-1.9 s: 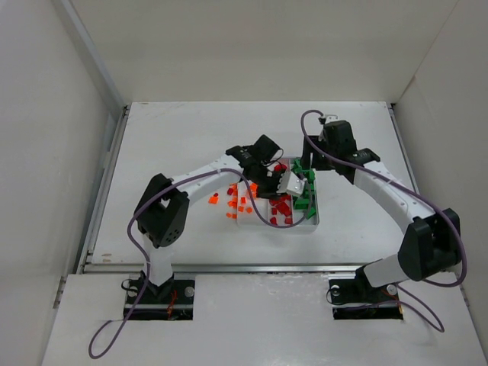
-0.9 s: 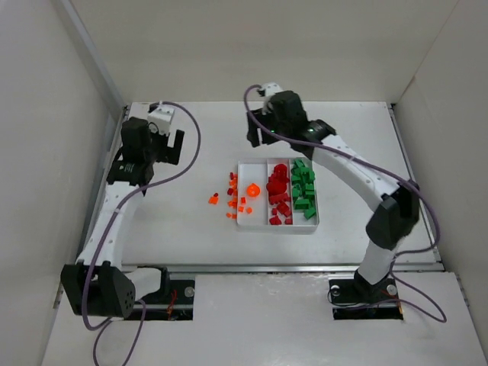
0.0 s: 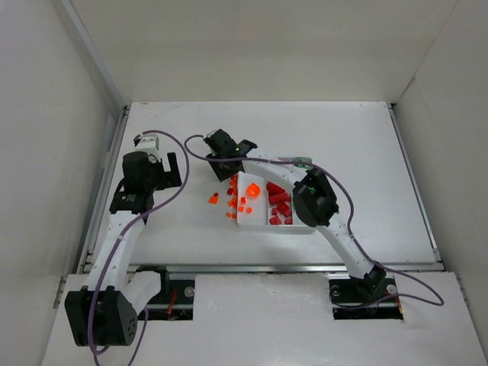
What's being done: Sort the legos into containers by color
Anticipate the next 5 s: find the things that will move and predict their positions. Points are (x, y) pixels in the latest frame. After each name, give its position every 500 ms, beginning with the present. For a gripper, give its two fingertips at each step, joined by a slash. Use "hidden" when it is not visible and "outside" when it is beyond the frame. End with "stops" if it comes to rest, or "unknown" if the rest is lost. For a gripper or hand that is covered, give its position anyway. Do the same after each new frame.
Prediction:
red lego brick: (231, 175) hidden hidden hidden hidden hidden hidden hidden hidden (281, 166) (281, 173)
robot's left gripper: (149, 175)/(178, 172) (150, 172)/(179, 171) (150, 172)/(179, 170) (150, 171)/(180, 171) (150, 171)/(180, 171) (148, 172)/(178, 170) (148, 172)/(178, 170) (148, 172)/(178, 170) (148, 172)/(178, 170) (151, 175)/(180, 172) (158, 175)/(187, 173)
robot's right gripper: (222, 177)/(230, 172) (226, 176)/(234, 171) (226, 176)/(236, 170) (225, 175)/(235, 168) (223, 172)/(232, 166) (216, 171)/(225, 166) (215, 171)/(226, 166) (217, 170)/(221, 169) (219, 172)/(222, 171) (266, 155)/(269, 154) (279, 166)/(283, 166)

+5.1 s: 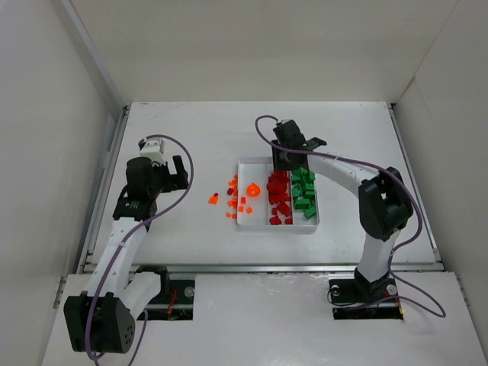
orange lego brick: (215, 200) (215, 200) (215, 200) hidden hidden hidden hidden hidden hidden (255, 182) (255, 182)
robot's left gripper: (158, 175)/(187, 173) (159, 176)/(187, 174) (145, 178)/(174, 171) (138, 179)/(167, 171) (138, 179)/(167, 171) (137, 179)/(166, 171) (167, 170)/(193, 174) (201, 188)/(219, 202) (204, 195)/(216, 204) (210, 199)/(212, 200) (222, 179)/(223, 181)
robot's right gripper: (276, 167)/(285, 166) (248, 169)/(262, 162) (217, 196)/(224, 188) (213, 204)/(222, 194) (213, 202)/(216, 198) (222, 199)/(226, 195) (248, 174)/(253, 172) (249, 175)/(261, 173) (251, 171)/(263, 168) (252, 170)/(264, 167) (260, 172)/(272, 169)

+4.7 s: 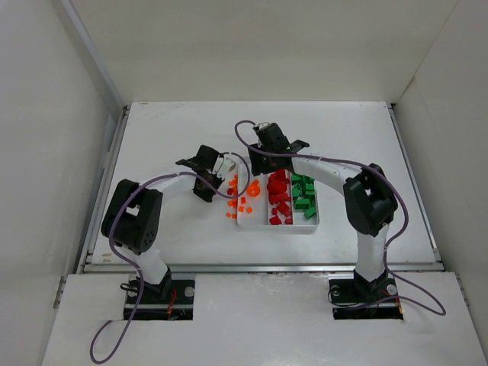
tiny red lego: hidden (214, 193) (214, 193) (214, 193) hidden hidden hidden hidden hidden (282, 218) (282, 218)
robot's left gripper: (209, 198)/(210, 200) (245, 173)/(247, 174) (245, 174)/(259, 186) (219, 165)/(226, 171) (209, 184)/(219, 194) (212, 188)/(219, 194) (214, 190)/(217, 192) (234, 175)/(237, 177) (279, 200)/(281, 205) (276, 197)/(282, 211) (224, 152)/(236, 163)
robot's right gripper: (253, 172)/(265, 168) (272, 161)/(285, 161) (293, 150)/(307, 151) (293, 153)/(307, 154) (288, 159)/(302, 159) (289, 159)/(303, 159) (289, 159)/(304, 159) (291, 158)/(306, 158) (312, 149)/(328, 152) (311, 151)/(328, 153) (307, 153)/(323, 155)

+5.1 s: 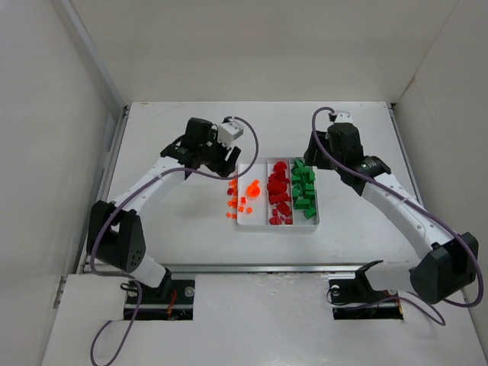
square red lego: (230, 191) (230, 191) (230, 191) (230, 191) hidden hidden hidden hidden (283, 217) stops
robot's left gripper: (222, 158)/(235, 169) (221, 183)/(230, 189) (224, 185)/(233, 191) (225, 186)/(232, 190) (228, 189)/(236, 196) (225, 189)/(228, 191) (224, 180)/(227, 182) (279, 199)/(280, 203) (278, 194)/(283, 207) (185, 159)/(188, 160) (136, 169)/(152, 167)
robot's right gripper: (305, 154)/(322, 156) (303, 158)/(320, 159) (304, 158)/(320, 159) (303, 158)/(320, 159) (303, 160)/(320, 160) (302, 158)/(319, 158) (301, 154)/(318, 154) (306, 150)/(323, 150) (304, 149)/(321, 149) (234, 151)/(249, 144) (223, 208)/(228, 197)

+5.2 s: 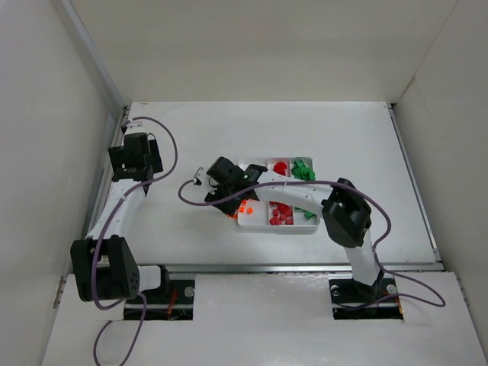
small orange lego: (229, 215) hidden hidden hidden hidden (252, 181) hidden hidden hidden hidden hidden
robot's left gripper: (123, 170)/(150, 164) (110, 173)/(139, 163) (110, 173)/(139, 163) (111, 173)/(140, 163) (113, 173)/(141, 163) stops
robot's right gripper: (225, 212)/(230, 202) (228, 214)/(233, 206) (228, 216)/(230, 212) (227, 202)/(227, 202) (252, 167)/(256, 166) (234, 173)/(246, 166) (223, 195)/(231, 186) (229, 198)/(236, 191) (231, 202)/(237, 197) (232, 203)/(235, 201) (250, 162)/(253, 161)

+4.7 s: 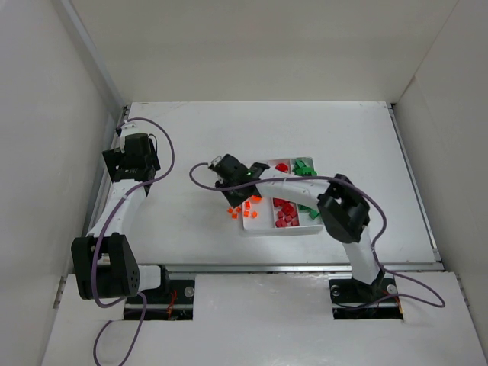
small orange lego: (230, 210) (230, 210) (230, 210) hidden hidden hidden (249, 185) (249, 185) (249, 185) hidden hidden
small orange lego: (239, 210) (239, 210) (239, 210) (239, 210) (239, 210) (239, 210) (239, 210) (239, 210) (239, 210) (239, 210) (242, 191)
robot's right gripper: (233, 202)/(236, 200) (255, 168)/(260, 166) (236, 182)/(247, 174) (222, 209)/(230, 199) (227, 213)/(232, 206) (226, 204)/(228, 202) (253, 171)/(262, 168) (241, 181)/(257, 172) (253, 179)/(260, 176) (242, 187)/(254, 177) (227, 220)/(232, 210)

